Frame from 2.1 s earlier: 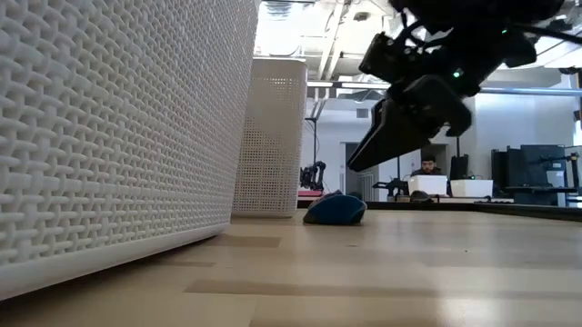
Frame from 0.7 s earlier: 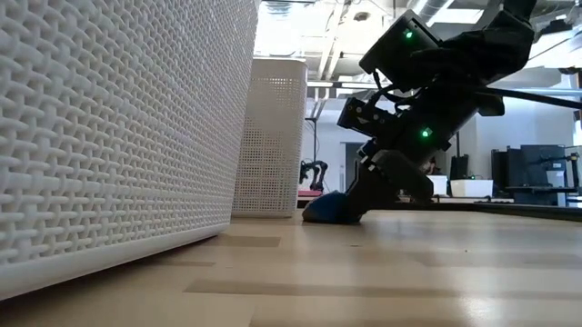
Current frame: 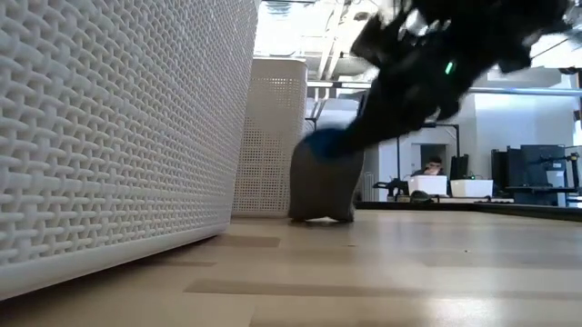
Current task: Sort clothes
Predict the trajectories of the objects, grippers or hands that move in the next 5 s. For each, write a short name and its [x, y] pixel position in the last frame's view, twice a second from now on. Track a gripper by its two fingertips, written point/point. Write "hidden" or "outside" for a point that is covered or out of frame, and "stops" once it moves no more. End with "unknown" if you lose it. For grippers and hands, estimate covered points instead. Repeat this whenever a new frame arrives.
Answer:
grey and blue sock: [326, 175] [322, 66] [320, 19] [320, 13] [320, 7] [298, 26] [275, 45] [262, 56] hidden hidden hidden

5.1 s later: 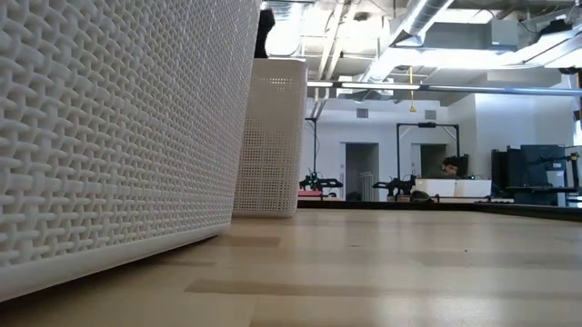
teal garment: hidden hidden hidden hidden hidden hidden hidden hidden hidden [468, 73] [404, 27]

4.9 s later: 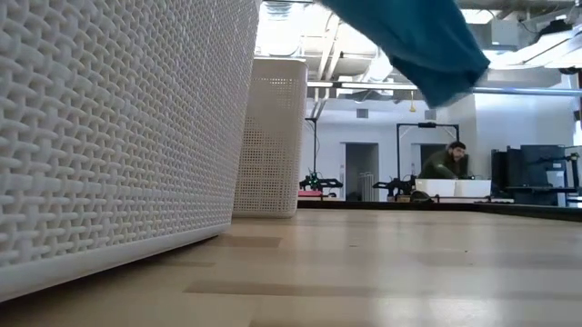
teal garment: [411, 31] [375, 13] [358, 13] [342, 14] [326, 15] [298, 18] [271, 22] hidden hidden hidden hidden

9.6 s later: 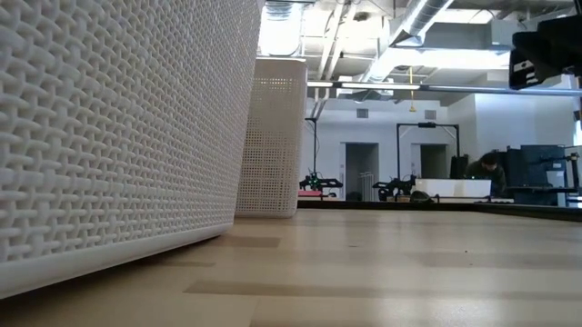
black robot gripper: [513, 39]/[516, 35] [505, 45]/[508, 41] [498, 51]/[500, 47] [490, 57]/[493, 53] stops

